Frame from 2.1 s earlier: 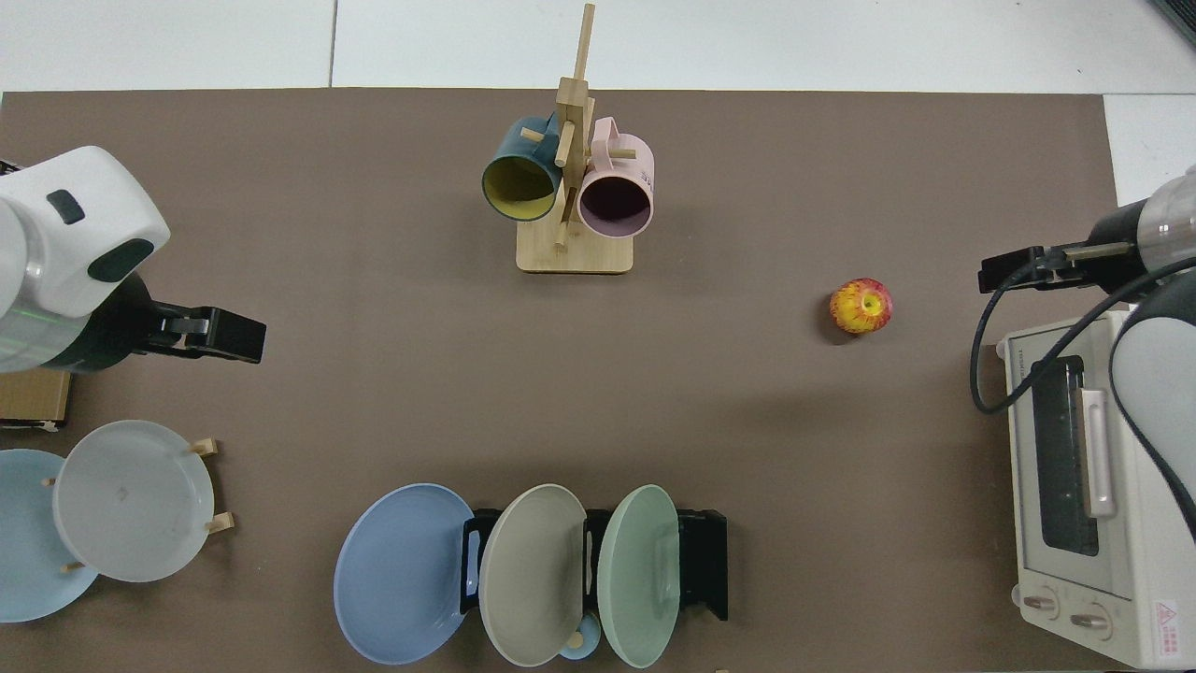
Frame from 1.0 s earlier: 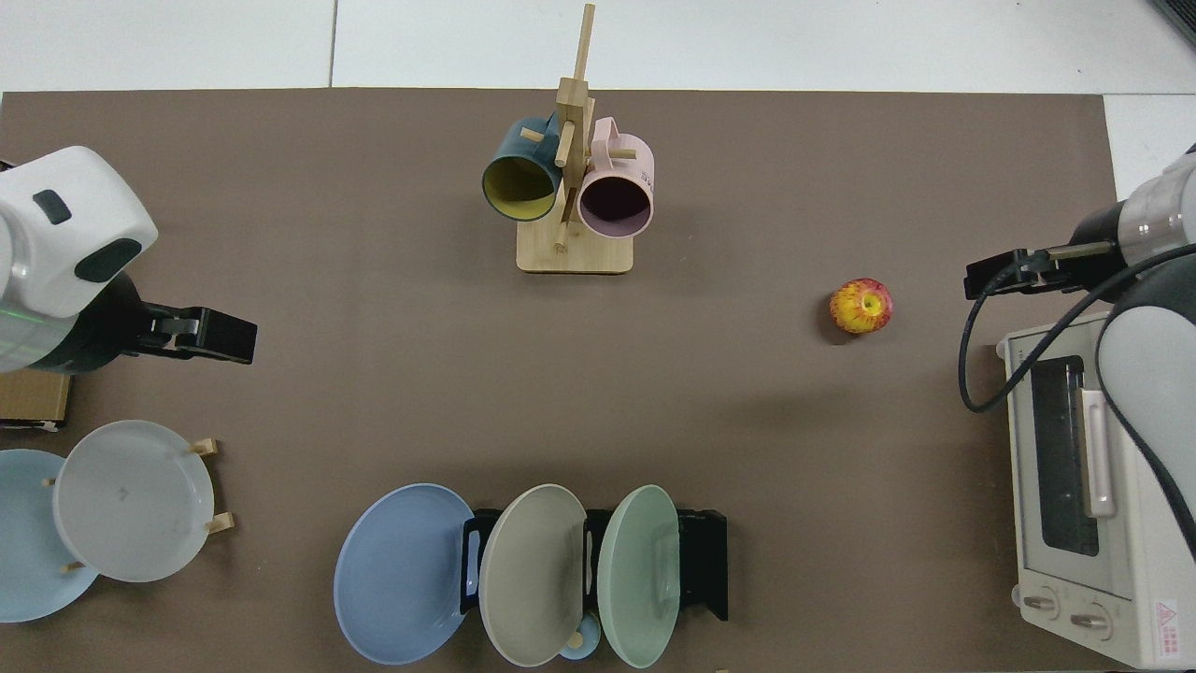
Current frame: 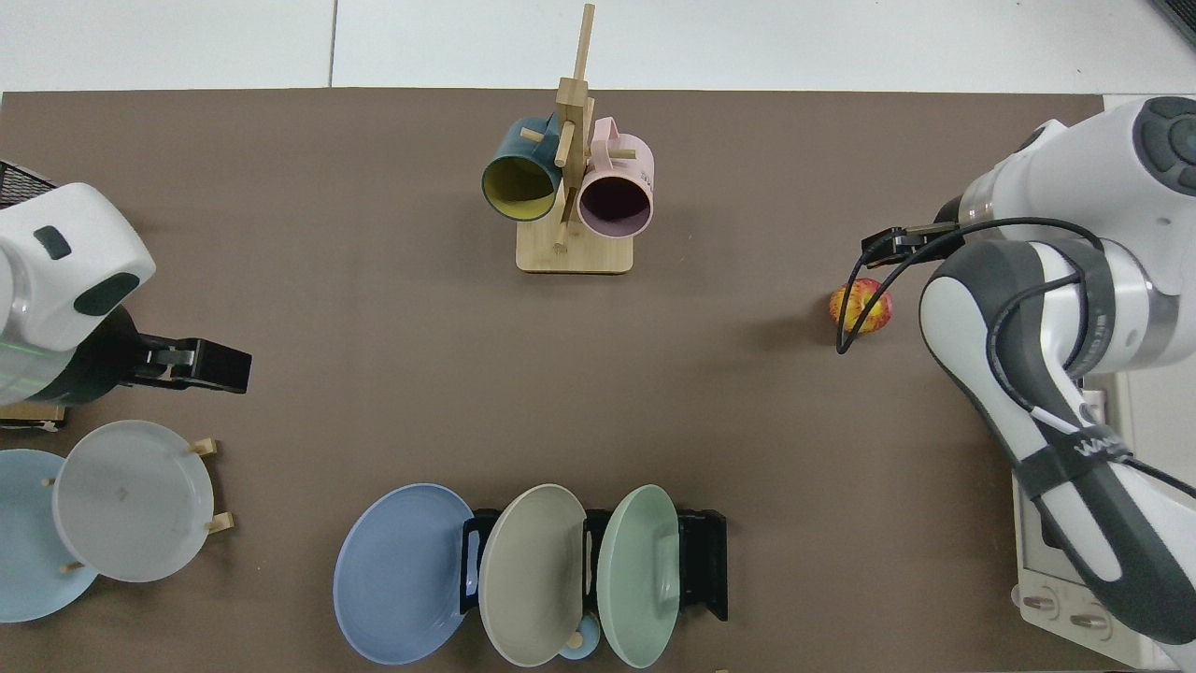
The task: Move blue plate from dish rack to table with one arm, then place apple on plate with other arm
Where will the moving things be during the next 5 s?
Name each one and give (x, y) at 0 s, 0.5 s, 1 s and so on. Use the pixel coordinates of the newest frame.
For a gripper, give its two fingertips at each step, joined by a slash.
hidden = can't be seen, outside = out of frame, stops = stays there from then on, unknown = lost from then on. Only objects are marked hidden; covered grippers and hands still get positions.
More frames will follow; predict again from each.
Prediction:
blue plate: (406, 574) (406, 574) (406, 574) (411, 575) (420, 576) (406, 565) (379, 538) (395, 471) (437, 384) (507, 361) (566, 375)
red-yellow apple: (861, 307) (861, 307) (861, 307) (861, 307) (861, 307) (864, 305) (877, 298) (898, 295) (920, 297) stops
left gripper: (250, 359)/(245, 389) (337, 461)/(332, 486) (404, 521)/(399, 545) (426, 545)/(420, 567) (426, 547)/(421, 566) (414, 536)/(410, 557) (383, 508)/(379, 532) (381, 440)/(378, 463) (403, 352)/(401, 371) (469, 332)/(467, 351) (530, 347)/(528, 365)
right gripper: (863, 241)/(869, 265) (847, 259)/(853, 286) (846, 278)/(851, 317) (852, 283)/(856, 328) (854, 284)/(858, 329) (856, 283)/(860, 328) (866, 275)/(871, 319) (883, 272)/(889, 315) (902, 273)/(909, 316) stops

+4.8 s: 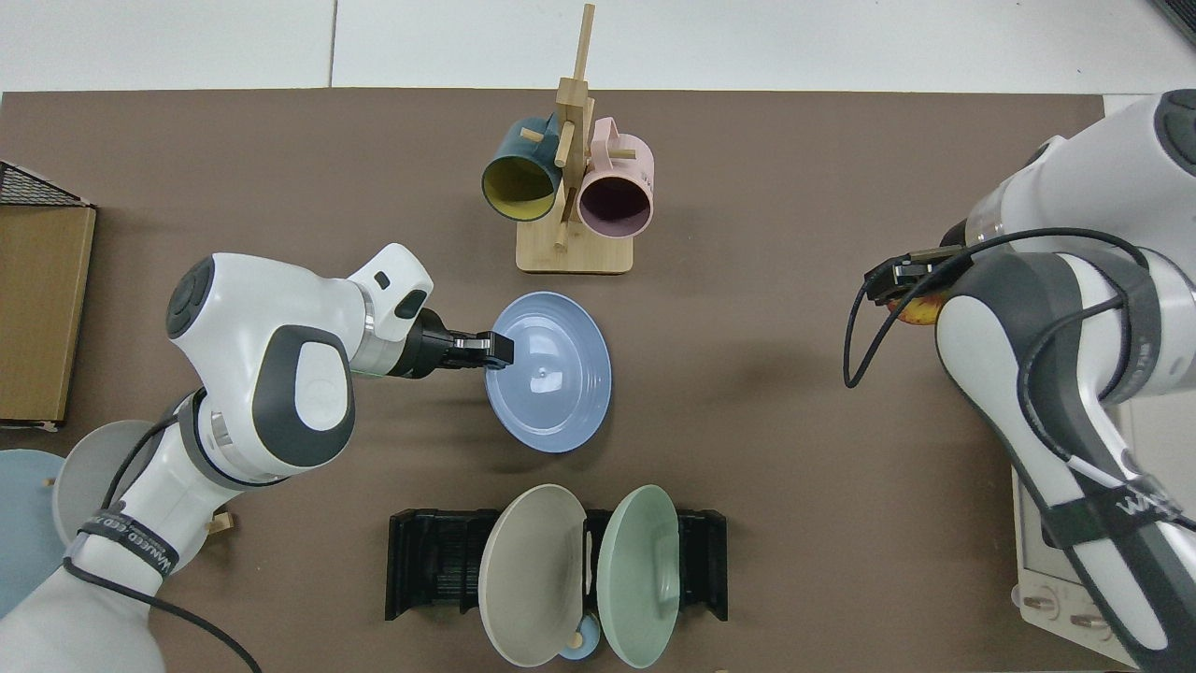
blue plate: (549, 372) (589, 380) stops
red-yellow apple: (921, 297) (921, 297) (921, 297) (903, 301) (818, 311) (681, 337) (602, 381) (597, 388) (601, 395) stops
left gripper: (514, 342)/(512, 361) (551, 353)/(551, 370) (540, 348)/(540, 367) (440, 359)/(434, 385) (332, 347)/(324, 379) (269, 325)/(263, 359) (259, 325)/(254, 359) stops
right gripper: (903, 273)/(910, 316) (903, 273)/(910, 316) (902, 273)/(910, 316) (884, 277)/(891, 320) (804, 287)/(811, 330) (669, 313)/(673, 358) (597, 358)/(599, 403) (593, 365)/(595, 410) (596, 373)/(597, 418) (590, 358)/(592, 405) (654, 298)/(657, 334)

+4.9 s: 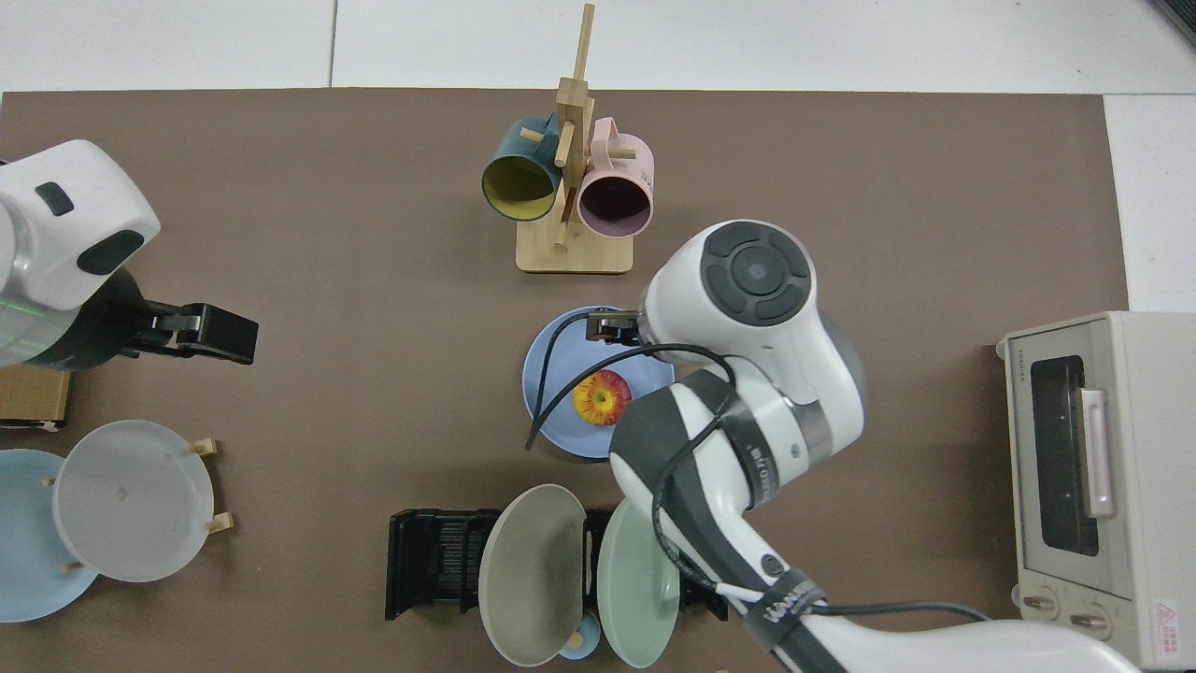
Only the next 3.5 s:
right gripper: (617, 316)/(619, 355) (764, 249)/(770, 277) (879, 247)/(883, 274) (941, 274)/(942, 300) (946, 285)/(946, 311) (946, 269)/(946, 295) (956, 260)/(955, 287) (972, 264)/(968, 292)

